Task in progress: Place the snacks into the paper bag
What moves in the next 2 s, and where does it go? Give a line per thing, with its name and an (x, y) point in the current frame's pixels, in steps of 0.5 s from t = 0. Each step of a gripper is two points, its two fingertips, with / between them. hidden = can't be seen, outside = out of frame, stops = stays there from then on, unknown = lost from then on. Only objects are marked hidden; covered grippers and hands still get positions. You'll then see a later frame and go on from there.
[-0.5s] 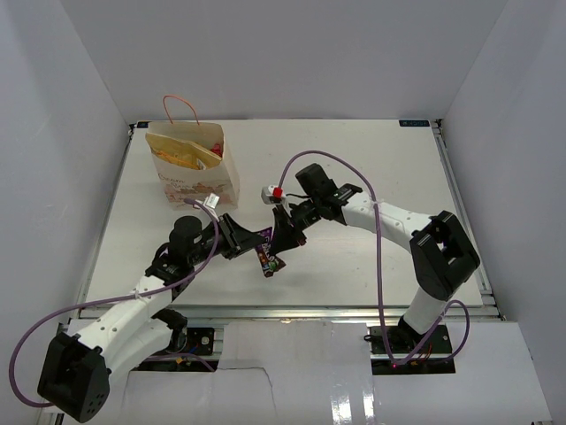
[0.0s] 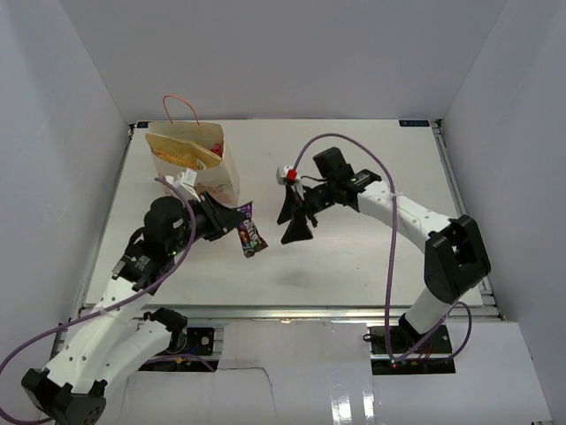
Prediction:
purple candy packet: (249, 230) (207, 134) hidden hidden (203, 135)
robot's left gripper: (242, 215)/(245, 214) (190, 121)/(195, 118) (179, 113)/(183, 109) (175, 133)/(194, 112) (190, 148)/(217, 144)
robot's right gripper: (280, 241)/(277, 223) (300, 219)/(302, 200) (303, 224)/(307, 206) (308, 221)/(313, 202) (336, 196)/(357, 179)

